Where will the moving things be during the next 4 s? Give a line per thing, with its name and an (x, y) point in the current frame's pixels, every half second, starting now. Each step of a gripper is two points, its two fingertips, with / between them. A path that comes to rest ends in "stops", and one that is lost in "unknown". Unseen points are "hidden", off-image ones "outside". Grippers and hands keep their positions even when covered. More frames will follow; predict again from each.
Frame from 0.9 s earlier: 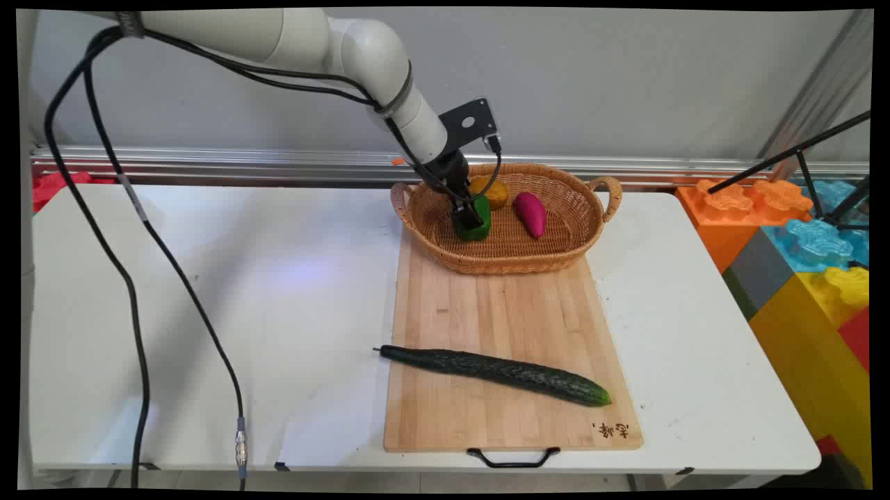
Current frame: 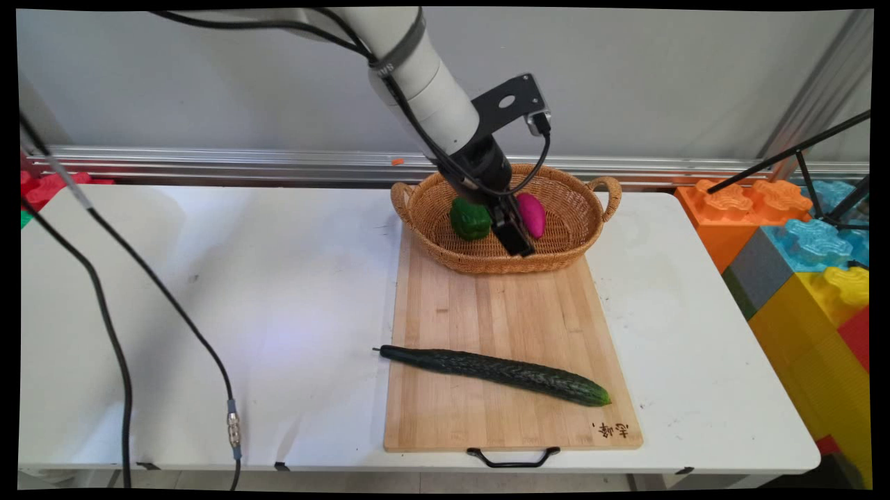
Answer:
long dark green cucumber: (499, 372) (499, 372) (499, 372) (499, 372) (502, 367) (512, 337) (538, 257) (546, 207) (537, 214)
black robot gripper: (524, 256)/(517, 225) (506, 311)/(506, 262) (487, 375)/(496, 318) (494, 393)/(501, 341) (492, 391)/(498, 355) (504, 355)/(511, 326) (532, 270)/(534, 245) (542, 220)/(539, 198) (537, 226)/(533, 206)

